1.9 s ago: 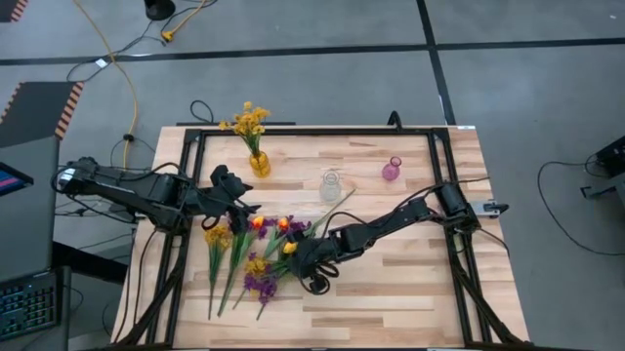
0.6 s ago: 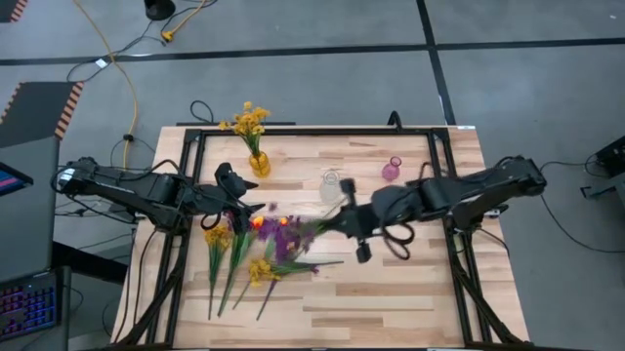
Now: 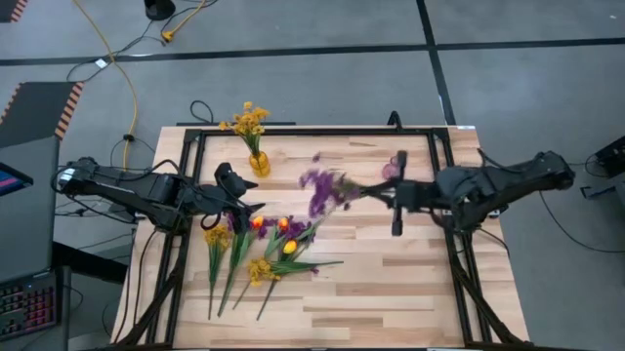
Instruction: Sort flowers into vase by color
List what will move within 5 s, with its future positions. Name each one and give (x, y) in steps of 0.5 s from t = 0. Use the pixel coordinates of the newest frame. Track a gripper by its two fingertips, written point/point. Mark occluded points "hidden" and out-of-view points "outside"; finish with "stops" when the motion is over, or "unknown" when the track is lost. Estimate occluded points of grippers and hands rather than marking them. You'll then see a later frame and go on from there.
purple flower bunch: (338, 191) (375, 138) (392, 117) (391, 118) (385, 120) (382, 122) (381, 123) (381, 123) (381, 123) (378, 131) (379, 133)
robot's left gripper: (258, 186)/(265, 203) (262, 187)/(269, 205) (272, 192)/(279, 209) (277, 191)/(284, 209) stops
robot's right gripper: (359, 188)/(359, 187) (391, 141)/(391, 140) (399, 129)/(399, 128) (395, 130)/(396, 130) (388, 131)/(389, 131) (387, 132)/(388, 131) (386, 133)/(387, 133) stops

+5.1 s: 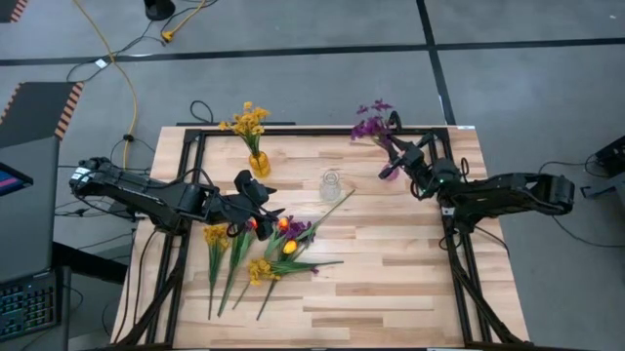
robot's left gripper: (277, 191)/(285, 208) (277, 191)/(285, 208) (277, 191)/(285, 208) (277, 191)/(285, 208) (277, 191)/(285, 208) (277, 191)/(285, 208) (277, 192)/(285, 209) (277, 192)/(285, 209) (277, 192)/(285, 209) (278, 195)/(284, 212) (279, 221)/(281, 240)
robot's right gripper: (382, 137)/(386, 134) (378, 142)/(387, 135) (374, 148)/(384, 139) (382, 148)/(394, 140) (387, 150)/(400, 144) (391, 154)/(404, 148) (391, 165)/(404, 157) (384, 192)/(395, 180) (371, 206)/(381, 195) (352, 208)/(361, 196) (335, 247)/(335, 233)

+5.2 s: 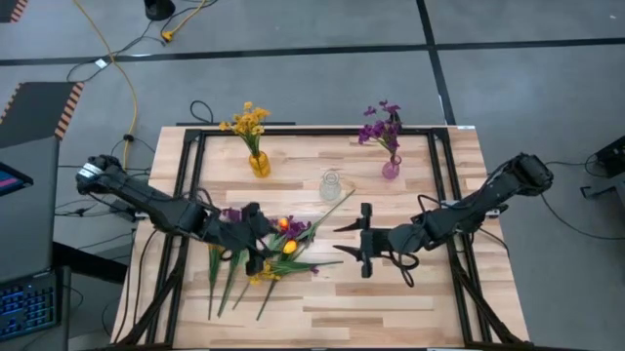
yellow flower bunch: (285, 268) (285, 268) (285, 268) (285, 269) (287, 270) (296, 268) (303, 257) (302, 243) (312, 236) stops
purple flower bunch: (286, 256) (286, 256) (286, 256) (286, 257) (287, 258) (293, 257) (300, 255) stops
orange tulip: (266, 255) (266, 255) (266, 255) (266, 255) (266, 256) (273, 258) (282, 259) stops
robot's left gripper: (279, 234)/(282, 253) (283, 254)/(284, 272) (283, 261)/(284, 279) (281, 266)/(282, 276) (281, 272)/(281, 272) (288, 271)/(288, 272) (293, 258)/(293, 259) (302, 244)/(301, 244) (313, 237)/(313, 237) (318, 236)/(318, 237) (323, 236)/(323, 236)

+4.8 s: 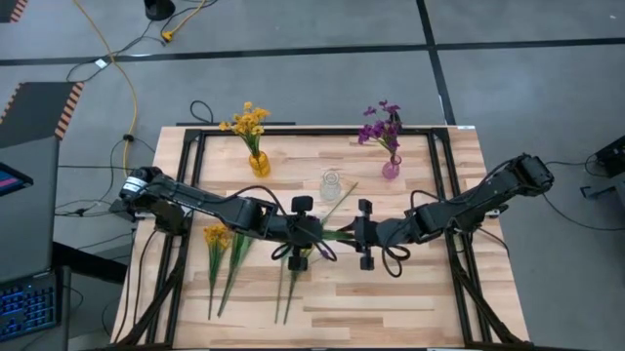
yellow flower bunch: (316, 234) (314, 230) (312, 225) (325, 204) (338, 183) (328, 188) (308, 193) (306, 198) (304, 197) (303, 198) (294, 193)
robot's left gripper: (322, 236)/(322, 237) (324, 234)/(324, 237) (317, 212)/(316, 226) (277, 192)/(278, 206) (271, 194)/(274, 207) (288, 200)/(291, 212) (311, 194)/(316, 206) (322, 191)/(327, 204) (325, 188)/(330, 199) (327, 193)/(327, 194) (322, 186)/(322, 186)
robot's right gripper: (337, 240)/(337, 231) (337, 237)/(337, 235) (335, 229)/(335, 226) (332, 211)/(332, 209) (350, 193)/(351, 191) (338, 196)/(338, 194) (319, 201)/(319, 199) (315, 205)/(315, 203) (314, 204)/(314, 202) (314, 205)/(315, 201) (313, 211)/(315, 196)

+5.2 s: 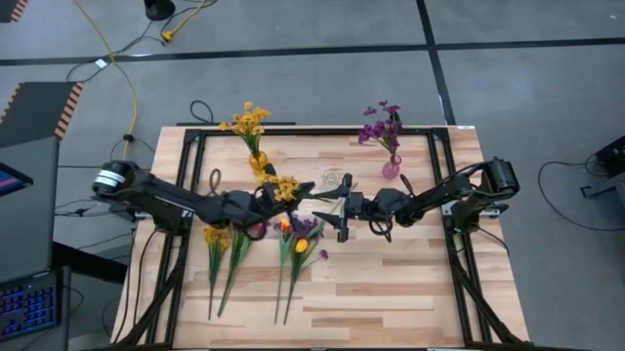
yellow flower bunch: (289, 190) (258, 174) (240, 161) (240, 152) (241, 144) (240, 142) (240, 142) (236, 137) (239, 135) (243, 135) (245, 135)
robot's left gripper: (314, 183)/(314, 183) (276, 158)/(276, 158) (258, 142)/(258, 142) (256, 135)/(256, 135) (256, 134)/(256, 134) (256, 136)/(257, 136) (257, 135)/(257, 135) (256, 131)/(256, 131) (257, 134)/(257, 134) stops

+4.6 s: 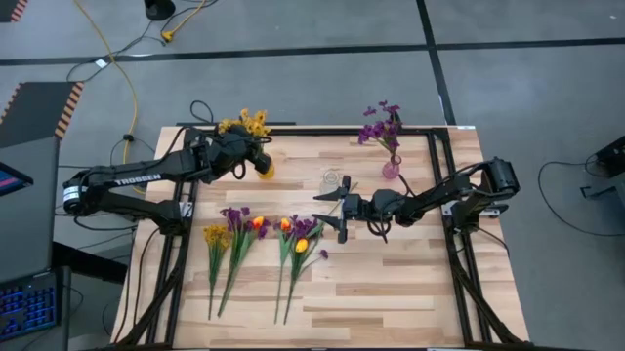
yellow flower bunch: (244, 135) (245, 135) (246, 136) (249, 137) (253, 139) (256, 140) stops
robot's left gripper: (260, 138)/(260, 138) (260, 137)/(260, 137) (261, 138)/(261, 138) (267, 143)/(267, 143) (267, 144)/(268, 145) (266, 144)/(273, 149) (265, 146)/(272, 151) (261, 149)/(267, 154) (256, 151)/(263, 157) (255, 154)/(261, 160) (252, 153)/(261, 163)

